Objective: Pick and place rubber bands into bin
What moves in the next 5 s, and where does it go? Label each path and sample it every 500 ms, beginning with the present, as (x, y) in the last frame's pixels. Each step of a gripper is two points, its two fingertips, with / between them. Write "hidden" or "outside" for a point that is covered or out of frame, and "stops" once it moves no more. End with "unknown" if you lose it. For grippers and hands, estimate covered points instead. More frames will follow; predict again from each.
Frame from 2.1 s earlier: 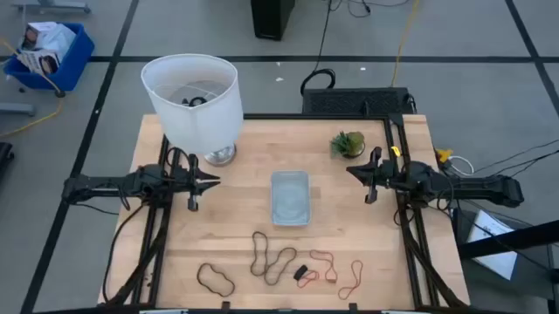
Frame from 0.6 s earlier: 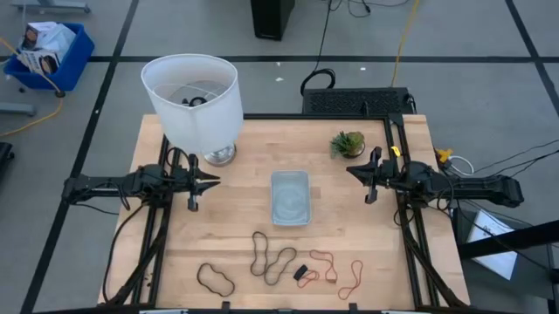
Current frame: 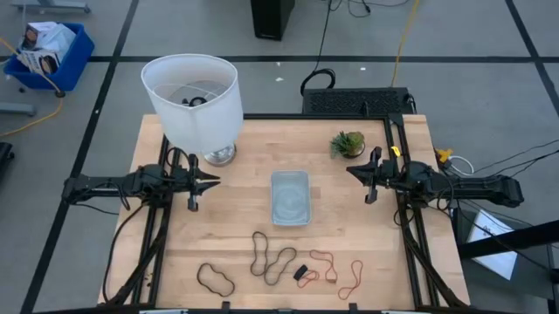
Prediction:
robot's left gripper: (221, 178)/(221, 183) (221, 178)/(221, 183) (221, 178)/(221, 183) (221, 178)/(221, 182) (221, 178)/(221, 183) (221, 178)/(221, 183) (220, 178)/(220, 182) (222, 180)/(222, 183) (228, 189)/(228, 189) (237, 210)/(237, 210) (248, 227)/(249, 228)

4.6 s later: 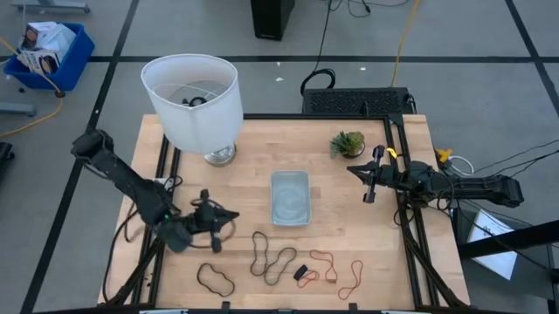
black rubber band: (259, 254) (259, 254) (259, 254) (259, 254) (259, 254) (259, 254) (260, 251) (260, 234) (260, 218) (276, 206) (285, 201)
robot's left gripper: (240, 214)/(240, 214) (249, 231)/(250, 233) (254, 226)/(256, 230) (263, 225)/(264, 241) (259, 225)/(260, 239) (260, 226)/(260, 240) (260, 237)/(260, 238) (257, 222)/(257, 223) (262, 199)/(262, 199) (276, 180)/(276, 180) (291, 183)/(291, 183)

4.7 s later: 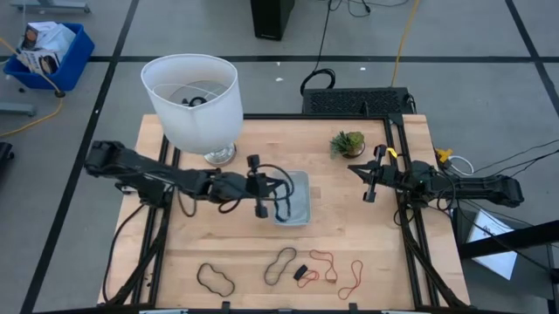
robot's left gripper: (284, 180)/(284, 181) (292, 185)/(292, 185) (292, 185)/(293, 187) (292, 180)/(294, 191) (265, 194)/(265, 195) (261, 226)/(261, 226) (259, 225)/(259, 226) (263, 222)/(263, 222) stops
robot's right gripper: (348, 168)/(348, 168) (348, 168)/(348, 168) (348, 168)/(348, 168) (348, 168)/(348, 168) (348, 168)/(348, 168) (348, 168)/(348, 168) (348, 168)/(348, 168) (347, 177)/(347, 177) (343, 206)/(342, 201) (324, 246)/(321, 232) (325, 256)/(323, 243)

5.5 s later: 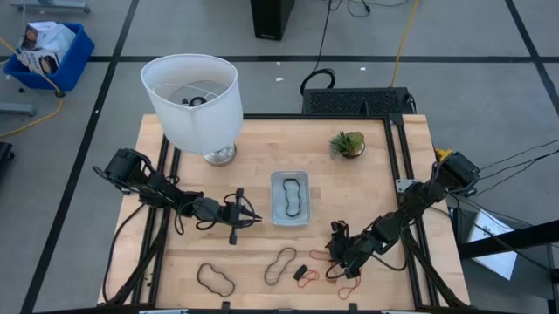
red rubber band: (324, 266) (323, 266) (323, 266) (322, 265) (321, 261) (315, 241) (303, 210) (300, 209) (297, 211) (291, 215) (291, 215)
robot's right gripper: (327, 261)/(324, 249) (326, 259)/(324, 247) (322, 257)/(322, 250) (324, 258)/(323, 255) (317, 257)/(317, 257) (305, 222)/(305, 222) (294, 190)/(294, 190) (301, 192)/(301, 192) (296, 198)/(296, 194) (302, 218)/(302, 208) (316, 242)/(315, 235)

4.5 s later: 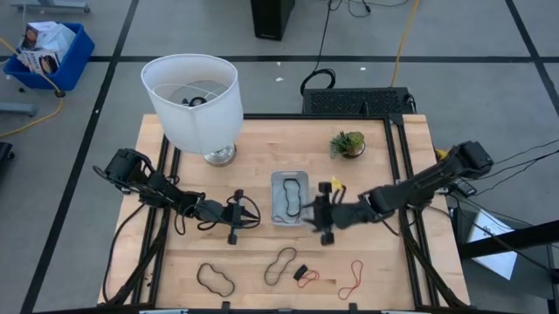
black rubber band: (216, 280) (216, 280) (216, 280) (216, 280) (216, 280) (216, 280) (216, 280) (216, 280) (217, 280) (237, 257) (259, 230)
robot's left gripper: (260, 219)/(259, 221) (260, 219)/(259, 221) (260, 219)/(259, 221) (262, 219)/(262, 221) (254, 247)/(253, 249) (222, 257)/(221, 259) (217, 261)/(213, 274) (216, 262)/(211, 275) (214, 269)/(214, 270) (235, 245)/(235, 246) (264, 215)/(264, 216)
robot's right gripper: (302, 218)/(302, 208) (316, 242)/(315, 235) (316, 227)/(316, 227) (333, 197)/(333, 197) stops

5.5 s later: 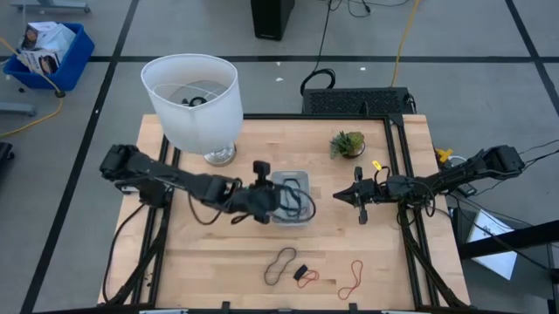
robot's left gripper: (281, 184)/(281, 184) (286, 184)/(286, 184) (290, 192)/(290, 192) (293, 193)/(293, 194) (298, 197)/(298, 197) (297, 196)/(296, 197) (297, 191)/(296, 201) (294, 202)/(291, 211) (261, 240)/(260, 241) (260, 246)/(260, 246) (248, 222)/(248, 222)

